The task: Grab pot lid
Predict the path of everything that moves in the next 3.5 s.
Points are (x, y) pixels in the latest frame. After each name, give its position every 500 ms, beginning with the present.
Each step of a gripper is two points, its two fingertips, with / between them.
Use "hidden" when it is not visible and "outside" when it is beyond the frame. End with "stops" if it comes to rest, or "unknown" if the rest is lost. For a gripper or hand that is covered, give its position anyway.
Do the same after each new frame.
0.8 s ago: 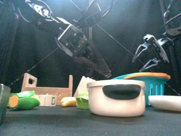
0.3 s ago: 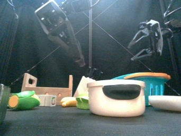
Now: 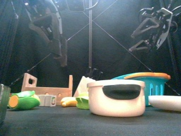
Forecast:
left gripper: (57, 58)/(64, 66) (13, 64)/(30, 73) (1, 72)/(5, 82) outside outside outside outside outside
right gripper: (132, 37)/(129, 50) (132, 34)/(128, 48) (131, 36)/(128, 50) (128, 39)/(126, 53) (126, 42)/(125, 55) stops

